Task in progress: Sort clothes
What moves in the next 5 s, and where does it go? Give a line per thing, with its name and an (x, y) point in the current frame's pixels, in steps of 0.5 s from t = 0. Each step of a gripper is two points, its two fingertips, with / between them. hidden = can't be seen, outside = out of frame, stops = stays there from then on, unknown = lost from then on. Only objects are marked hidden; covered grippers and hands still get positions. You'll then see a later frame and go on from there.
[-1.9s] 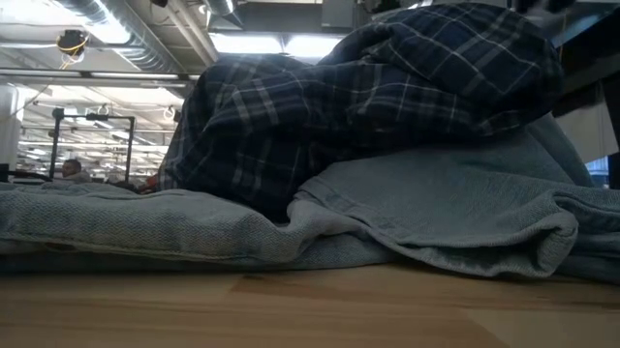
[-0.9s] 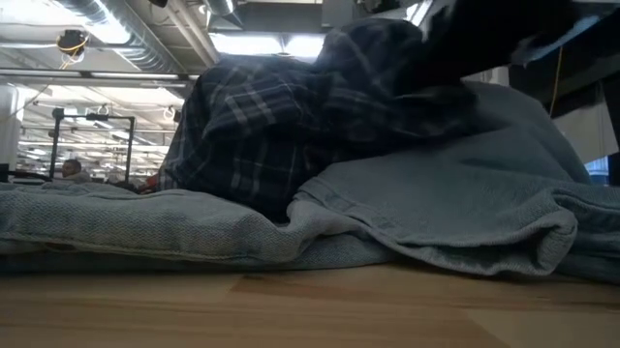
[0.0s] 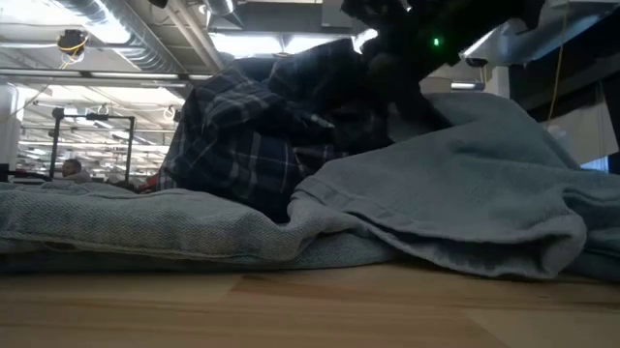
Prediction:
blue plaid shirt: (278, 128) (276, 106) (306, 99) (329, 95) (326, 104) (325, 106) (325, 106) (325, 106) (324, 106) (314, 106) (298, 85)
robot's right gripper: (312, 105)/(312, 104) outside outside (343, 5)/(343, 5) (308, 83)/(309, 80) (328, 32)/(327, 26) outside (412, 47)/(388, 26) (399, 86)/(374, 63) (355, 85)/(332, 61) (322, 52)/(315, 38)

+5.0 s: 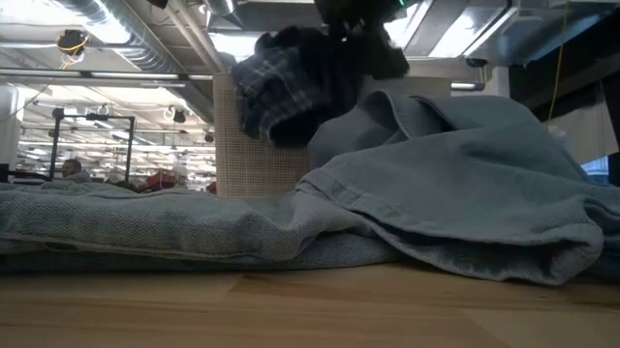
blue plaid shirt: (298, 85) (303, 50) hidden hidden hidden hidden hidden hidden hidden hidden hidden
light blue jeans: (342, 201) (342, 201) (342, 201) (342, 201) (342, 201) (342, 201) (342, 201) (341, 204) (340, 207) (338, 211) (333, 211)
robot's left gripper: outside outside outside outside outside (206, 19)/(196, 7) (206, 19)/(196, 6) (211, 24)/(205, 12) stops
robot's right gripper: (322, 52)/(315, 38) outside (355, 16)/(355, 16) (352, 57)/(352, 53) (364, 13)/(363, 10) outside (414, 9)/(393, 6) (431, 70)/(409, 65) (420, 101)/(399, 101) (417, 160)/(399, 158) (407, 208)/(391, 202)

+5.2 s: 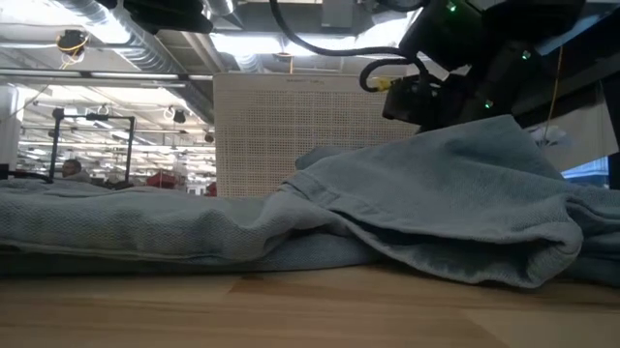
light blue jeans: (331, 212) (327, 210) (325, 151) (325, 113) (329, 70) (352, 24) (379, 42) (361, 80) (343, 118) (339, 131) (339, 133)
robot's right gripper: (403, 208)/(395, 204) (380, 165)/(376, 163) (337, 22)/(335, 22) outside outside outside outside outside (297, 56)/(296, 53) (302, 104)/(301, 102) (309, 85)/(301, 77)

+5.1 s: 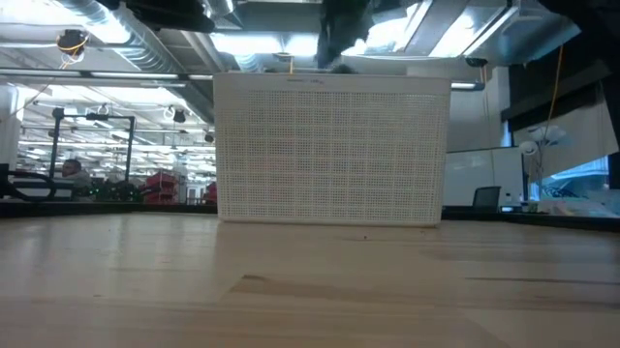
robot's left gripper: (212, 27)/(204, 17) (213, 20)/(204, 10) (213, 20)/(205, 10) (185, 23)/(179, 16) (146, 28)/(140, 21) (153, 43)/(153, 42) (145, 57)/(145, 57) (145, 72)/(145, 72) stops
robot's right gripper: (308, 61)/(301, 53) outside outside (430, 2)/(419, 0) (455, 17)/(448, 16) (466, 26)/(464, 26) (474, 39)/(473, 39) (473, 56)/(473, 57) (479, 58)/(478, 58) stops

